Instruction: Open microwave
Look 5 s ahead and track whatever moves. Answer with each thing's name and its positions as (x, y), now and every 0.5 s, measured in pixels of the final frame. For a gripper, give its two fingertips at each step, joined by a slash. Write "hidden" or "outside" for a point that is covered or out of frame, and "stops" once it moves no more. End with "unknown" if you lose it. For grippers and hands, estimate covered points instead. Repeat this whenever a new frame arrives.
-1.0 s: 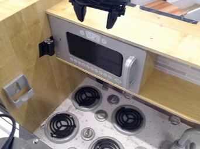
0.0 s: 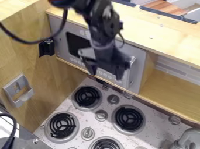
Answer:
gray microwave door: (97, 54) (97, 54) (97, 54) (97, 54) (97, 54) (94, 58) (87, 65) (86, 67) (89, 65) stops
black robot gripper: (93, 75)/(118, 80) (112, 77)/(134, 84) (118, 73)/(138, 81) (117, 70)/(134, 78) (121, 72)/(131, 76) (112, 80)/(121, 84) (94, 91)/(107, 95) (86, 93)/(105, 99) (84, 84)/(108, 92) (90, 63)/(117, 71) (109, 56)/(135, 65)

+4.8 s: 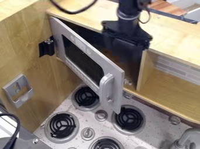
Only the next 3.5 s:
gray microwave door: (89, 65) (87, 66) (81, 70) (63, 77) (46, 84) (38, 86) (37, 86) (39, 86)
black robot gripper: (108, 51)/(135, 61) (111, 62)/(135, 71) (103, 75)/(125, 83) (78, 86)/(101, 91) (56, 90)/(80, 92) (47, 89)/(72, 90) (45, 89)/(70, 90) (48, 87)/(73, 89)

